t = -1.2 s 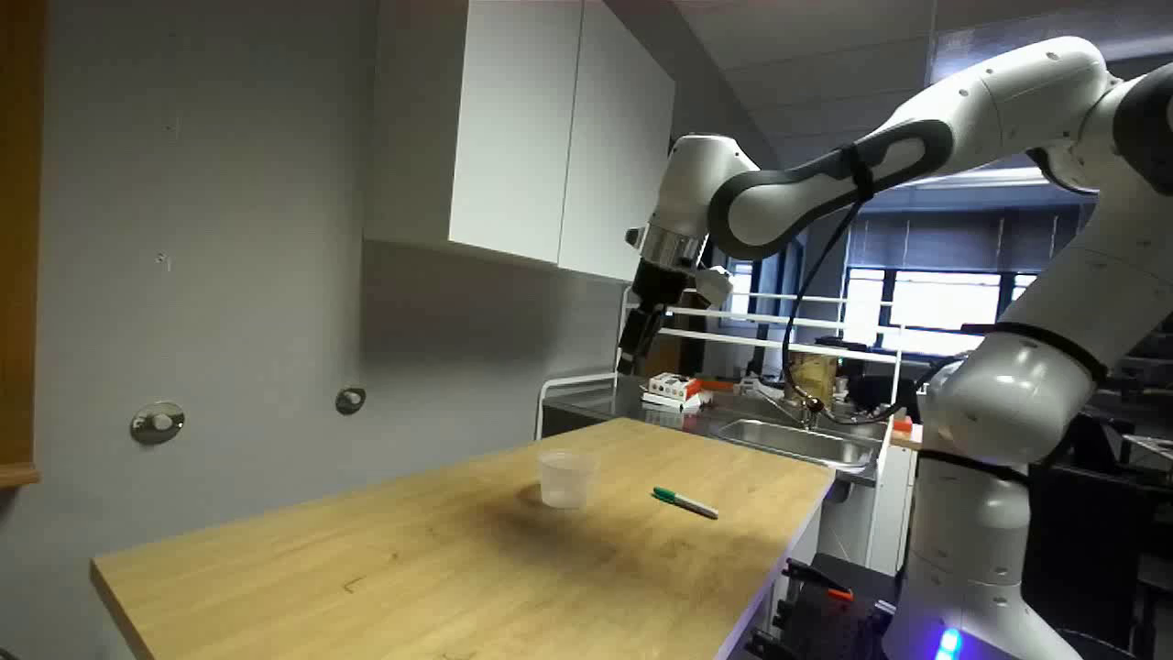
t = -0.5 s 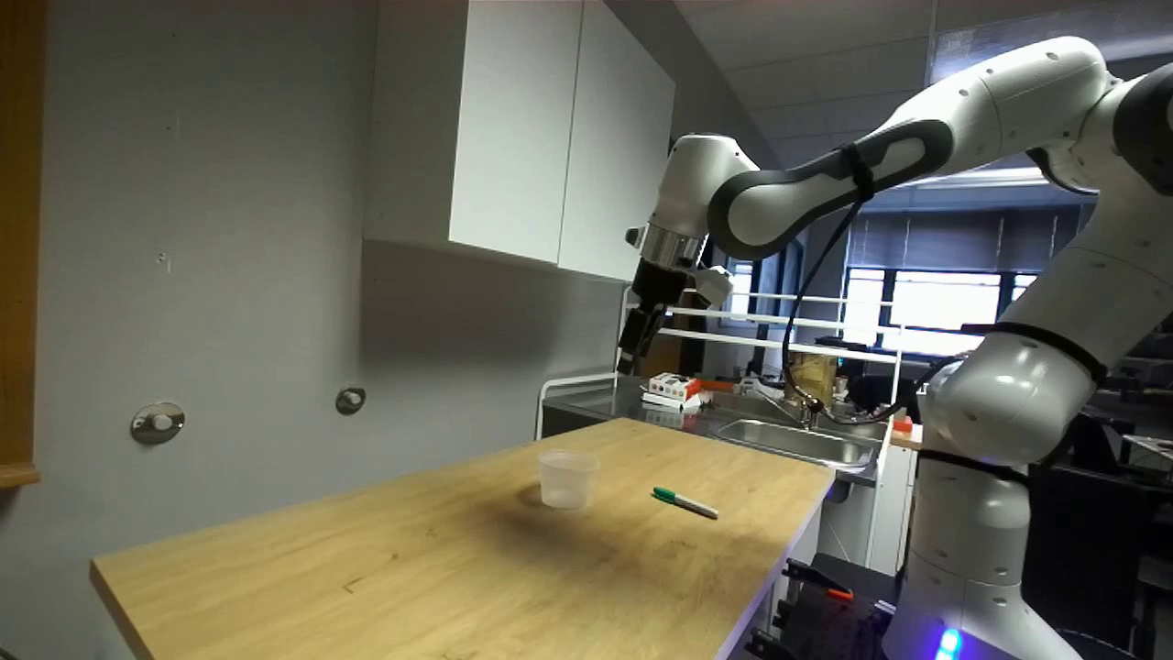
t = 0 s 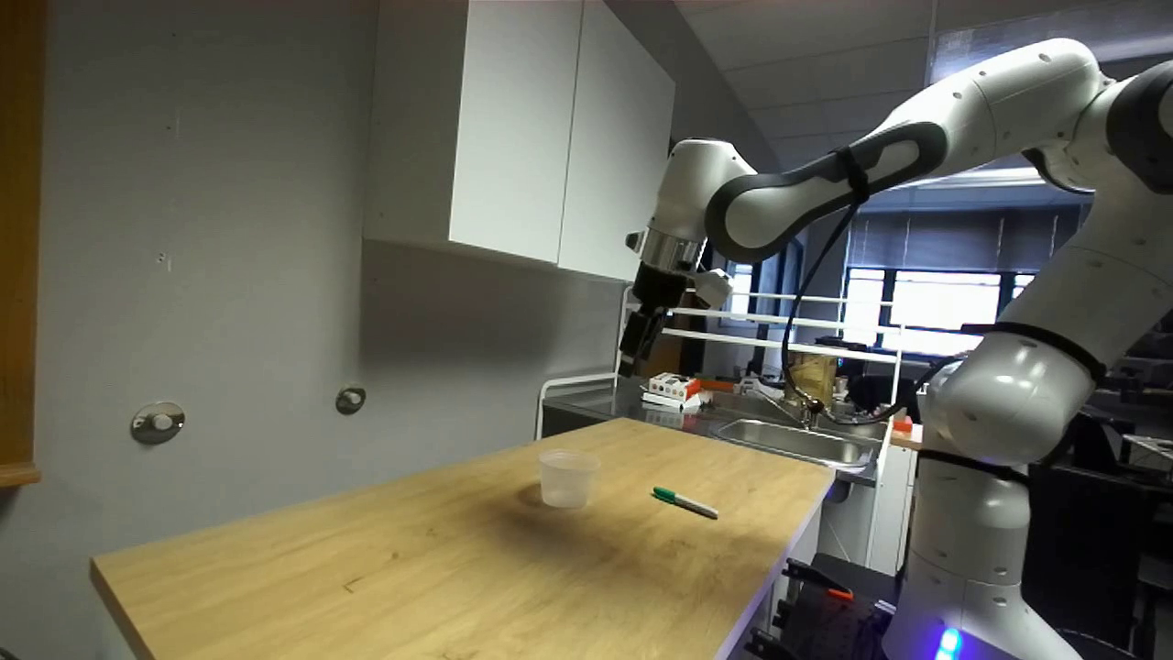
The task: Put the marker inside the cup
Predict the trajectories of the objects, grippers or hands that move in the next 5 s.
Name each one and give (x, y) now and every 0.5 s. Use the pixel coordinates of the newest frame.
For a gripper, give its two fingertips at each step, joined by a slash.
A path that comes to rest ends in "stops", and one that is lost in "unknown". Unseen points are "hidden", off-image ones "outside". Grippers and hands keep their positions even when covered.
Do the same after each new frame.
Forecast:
green-capped marker: (686, 502) (686, 502) (686, 502) (686, 502) (686, 502) (686, 502) (684, 502) (671, 481) (638, 428) (602, 385) (584, 381)
gripper: (642, 356)/(626, 372) (651, 377)/(632, 391) (668, 413)/(645, 422) (682, 452)/(658, 459) (682, 475)/(657, 482) (681, 492)/(658, 498) (671, 493)/(663, 495) (662, 479)/(655, 480) (633, 414)/(625, 413) (595, 360)/(586, 357) (590, 352)/(581, 350)

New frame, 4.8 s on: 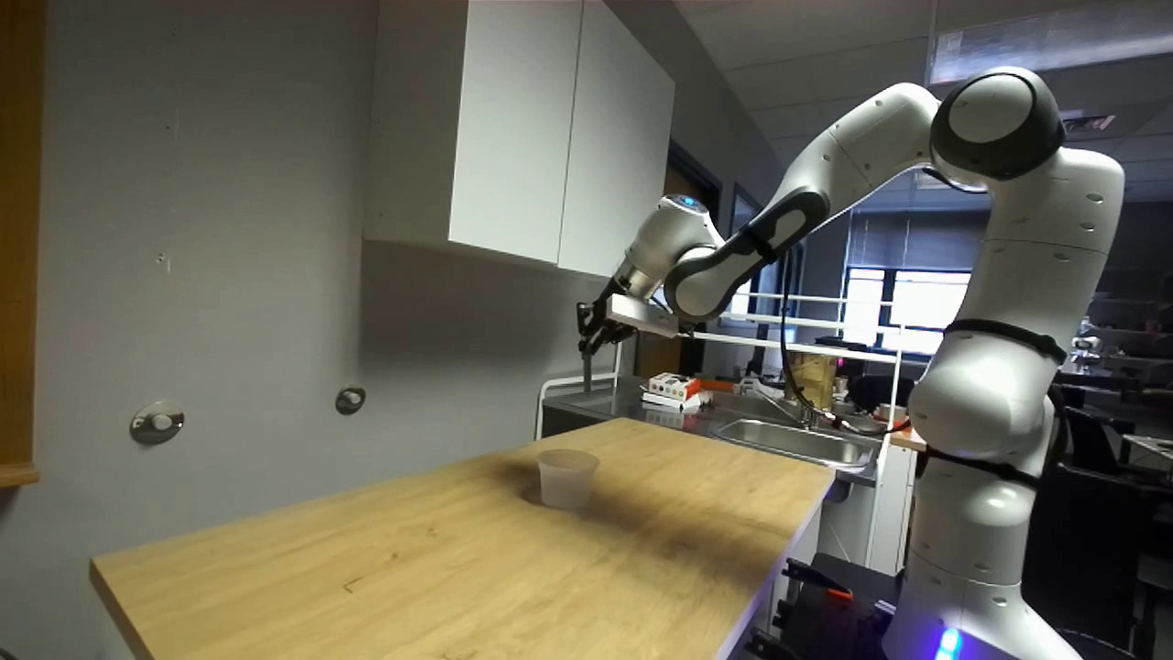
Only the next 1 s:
green-capped marker: (586, 370) (581, 396) (590, 428)
gripper: (591, 349)/(582, 346) (586, 366)/(576, 365) (591, 398)/(581, 398)

